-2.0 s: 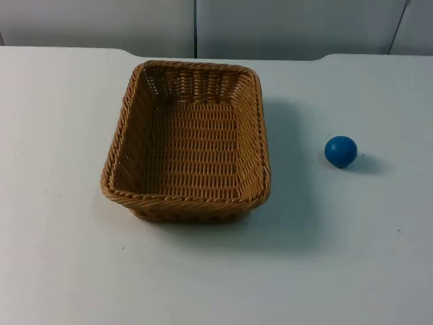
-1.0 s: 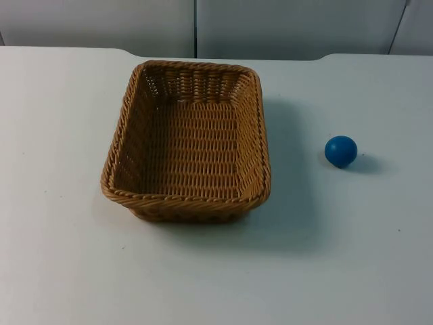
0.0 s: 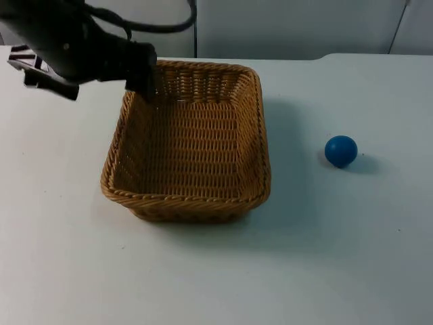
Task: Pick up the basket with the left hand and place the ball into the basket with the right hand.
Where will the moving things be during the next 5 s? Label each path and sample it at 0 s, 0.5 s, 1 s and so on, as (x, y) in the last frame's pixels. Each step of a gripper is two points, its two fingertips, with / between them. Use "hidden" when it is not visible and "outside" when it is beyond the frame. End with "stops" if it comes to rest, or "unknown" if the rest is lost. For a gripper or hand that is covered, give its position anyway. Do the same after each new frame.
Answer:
brown wicker basket: (189, 143) (189, 143) (189, 143) (187, 140) (177, 120) (213, 56) (211, 35) (200, 31) (197, 34) (194, 39) (195, 47)
left gripper: (74, 100)/(149, 102) (85, 134)/(156, 138) (96, 144)/(151, 149) (115, 139)/(136, 142) (109, 107)/(125, 112) (132, 39)/(153, 45) (129, 16)/(152, 22) (121, 9)/(144, 16) (119, 11)/(142, 17) (119, 16)/(140, 23) (119, 24)/(141, 30)
right gripper: outside outside outside outside outside outside outside outside outside (326, 96)/(398, 91) (312, 135)/(378, 129)

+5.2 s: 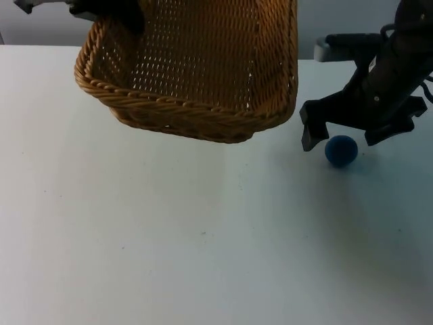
blue ball: (341, 152) (341, 152) (342, 152) hidden hidden hidden hidden hidden (238, 100) (231, 107) (239, 106)
right gripper: (306, 150)/(369, 144) (315, 165)/(361, 161) (322, 163)/(357, 160) outside outside (211, 16)/(242, 12) (207, 35)/(236, 31) (194, 47)/(223, 45) (182, 46)/(212, 46) (187, 47)/(216, 46) outside

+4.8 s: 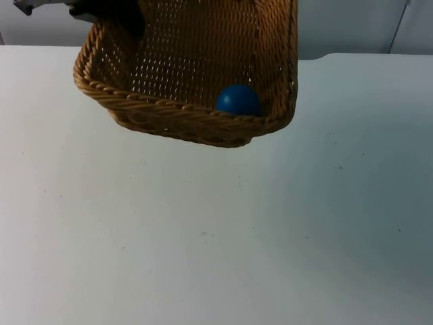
brown wicker basket: (194, 53) (194, 53) (194, 53) (194, 56) (194, 58) (198, 59) (202, 74) (198, 104) (195, 133) (193, 147) (193, 148)
blue ball: (239, 106) (239, 106) (239, 106) (238, 107) (238, 109) (242, 110) (247, 123) (242, 151) (238, 178) (235, 192) (234, 193)
left gripper: (120, 30)/(141, 37) (120, 30)/(141, 37) (120, 30)/(141, 37) (121, 32)/(141, 39) (121, 34)/(142, 41) (124, 39)/(145, 46) (129, 61)/(149, 66) (130, 96)/(147, 100) (130, 131)/(145, 134) (130, 148)/(145, 150) (93, 162)/(162, 151)

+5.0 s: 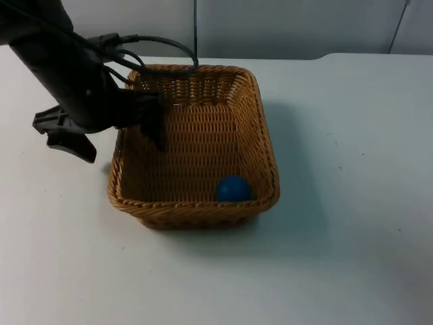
blue ball: (234, 193) (210, 193) (169, 190) (177, 191) stops
left gripper: (93, 162)/(162, 151) (34, 58)/(117, 65) outside outside outside outside outside outside outside outside outside

